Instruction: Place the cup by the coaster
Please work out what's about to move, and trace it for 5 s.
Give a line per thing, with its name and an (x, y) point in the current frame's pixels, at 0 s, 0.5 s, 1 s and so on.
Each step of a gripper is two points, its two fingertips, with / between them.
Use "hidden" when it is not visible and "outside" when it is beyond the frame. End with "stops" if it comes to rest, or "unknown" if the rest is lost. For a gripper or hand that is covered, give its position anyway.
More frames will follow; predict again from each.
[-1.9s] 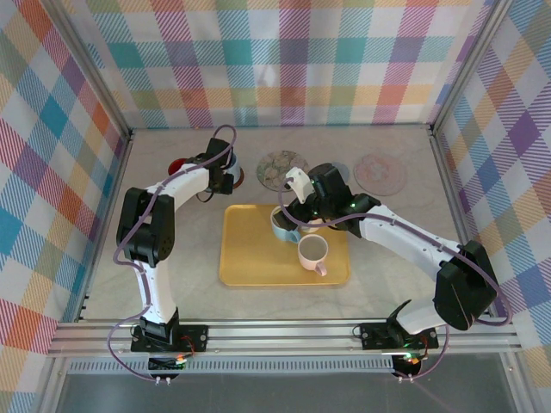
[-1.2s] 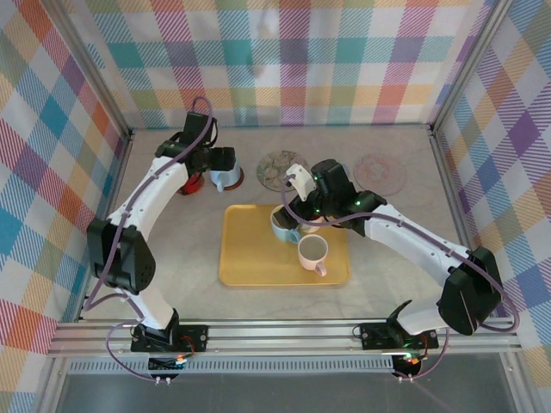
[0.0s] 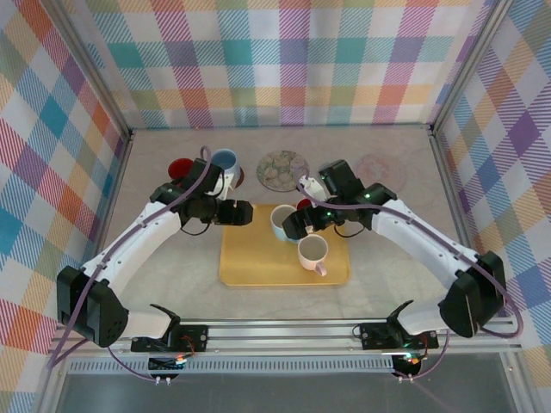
robot's left gripper: (226, 215)/(249, 216) (249, 228)/(257, 228) (259, 232)/(260, 232) (264, 229)/(265, 229) (266, 223)/(266, 223) (267, 219)/(268, 219) (269, 214)/(269, 214) (268, 214)/(268, 214) (262, 212)/(262, 212) (264, 228)/(264, 228) (267, 218)/(267, 218)
robot's right gripper: (286, 229)/(308, 217) (281, 219)/(304, 213) (277, 216)/(299, 211) (275, 216)/(297, 213) (273, 216)/(294, 215) (275, 217)/(295, 218) (277, 220)/(297, 221) (278, 221)/(299, 223) (279, 217)/(300, 216) (275, 216)/(297, 215) (273, 217)/(294, 217)

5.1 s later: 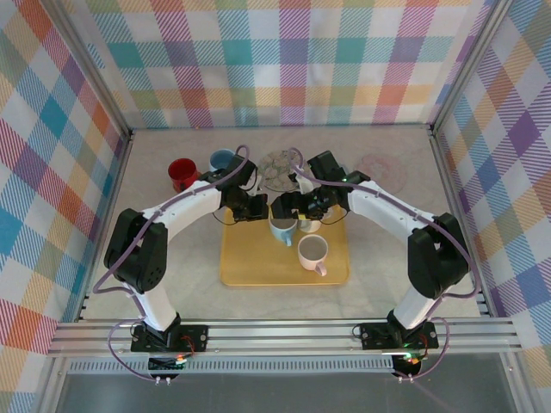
robot's left gripper: (267, 218)/(267, 217) (263, 221)/(263, 221) (263, 224)/(271, 224) (266, 245)/(287, 249) (266, 243)/(292, 247) (268, 237)/(291, 241) (261, 239)/(280, 243) (263, 240)/(279, 244) (266, 241)/(279, 245) (272, 237)/(281, 241) (271, 239)/(280, 242)
robot's right gripper: (272, 216)/(292, 217) (273, 213)/(293, 213) (288, 214)/(311, 206) (308, 216)/(332, 205) (318, 213)/(343, 202) (318, 214)/(343, 204) (315, 215)/(340, 205) (313, 228)/(332, 210) (314, 233)/(333, 213) stops

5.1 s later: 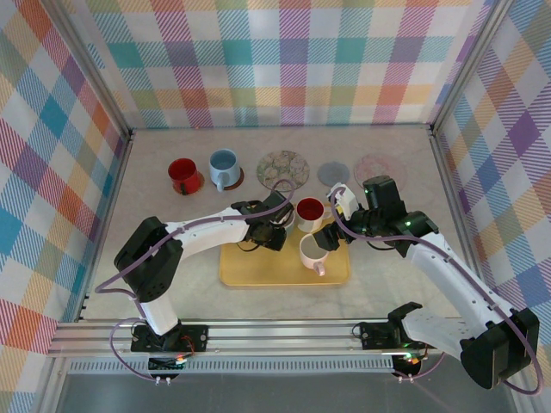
light blue mug with white interior: (281, 220) (280, 219) (278, 203) (277, 186) (278, 169) (281, 160) stops
robot's left gripper: (272, 239)/(279, 242) (272, 238)/(276, 239) (270, 231)/(274, 233) (269, 210)/(273, 212) (268, 182)/(272, 183) (271, 176)/(275, 177) (276, 178)/(279, 179) (274, 176)/(278, 177) (274, 175)/(278, 177) (270, 173)/(281, 177) (263, 160)/(284, 165)
robot's right gripper: (314, 234)/(333, 213) (314, 233)/(333, 213) (315, 233)/(334, 212) (316, 233)/(335, 211) (313, 224)/(333, 204) (315, 217)/(336, 201) (317, 214)/(338, 199) stops

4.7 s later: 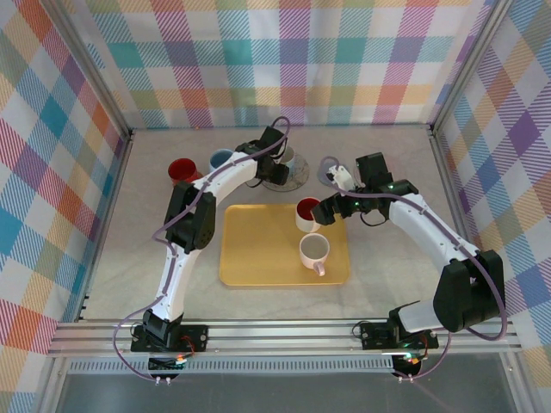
robot's left gripper: (267, 172)/(281, 176) (259, 152)/(285, 158) (252, 159)/(280, 166) (243, 189)/(270, 197) (244, 194)/(270, 204) (245, 194)/(271, 205) (245, 196)/(271, 208) (245, 199)/(269, 213) (245, 210)/(266, 230) (241, 227)/(261, 250) (240, 230)/(260, 253)
robot's right gripper: (314, 213)/(335, 200) (316, 209)/(337, 199) (314, 202)/(335, 198) (309, 197)/(330, 197) (306, 200)/(325, 201) (307, 209)/(326, 212) (314, 210)/(335, 209) (321, 223)/(344, 214) (317, 247)/(343, 237) (317, 275)/(342, 265) (310, 273)/(331, 266)

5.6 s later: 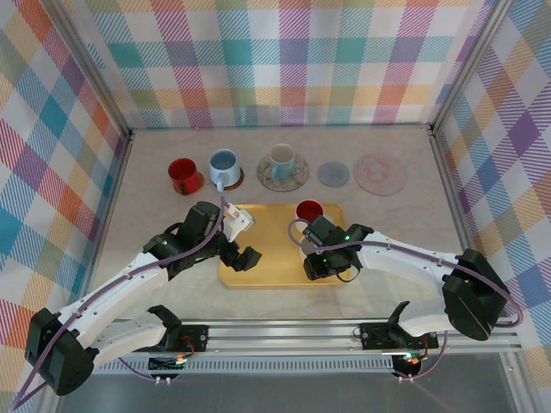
pale pink mug: (314, 252) (313, 252) (310, 252) (310, 236) (320, 189) (337, 169) (338, 162) stops
robot's left gripper: (239, 230)/(259, 252) (239, 229)/(259, 252) (238, 229)/(259, 252) (237, 224)/(258, 247) (243, 208)/(265, 230) (253, 195)/(276, 215) (268, 192)/(290, 211) (274, 188)/(295, 206) stops
robot's right gripper: (311, 272)/(325, 267) (314, 271)/(322, 268) (317, 271)/(321, 269) (317, 264)/(321, 261) (326, 214)/(330, 212) (339, 192)/(344, 191) (339, 180)/(344, 179) (339, 180)/(343, 180) (338, 175)/(342, 174) (339, 178)/(343, 178) (338, 179)/(345, 177)

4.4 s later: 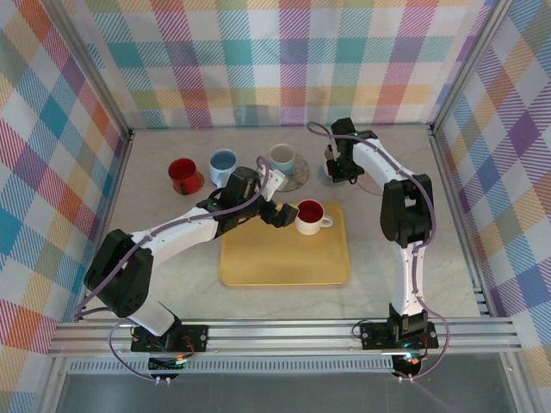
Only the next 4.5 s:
robot's left gripper: (275, 191)/(296, 209) (275, 192)/(296, 209) (274, 193)/(296, 211) (272, 189)/(294, 207) (265, 184)/(288, 204) (254, 201)/(277, 222) (251, 212)/(273, 232) (249, 216)/(272, 236) stops
robot's right gripper: (339, 179)/(343, 178) (338, 179)/(345, 177) (335, 178)/(354, 174) (336, 172)/(365, 164) (332, 196)/(357, 181) (328, 217)/(348, 195) (326, 228)/(342, 208) (326, 235)/(337, 218) (322, 233)/(331, 218) (315, 237)/(323, 222)

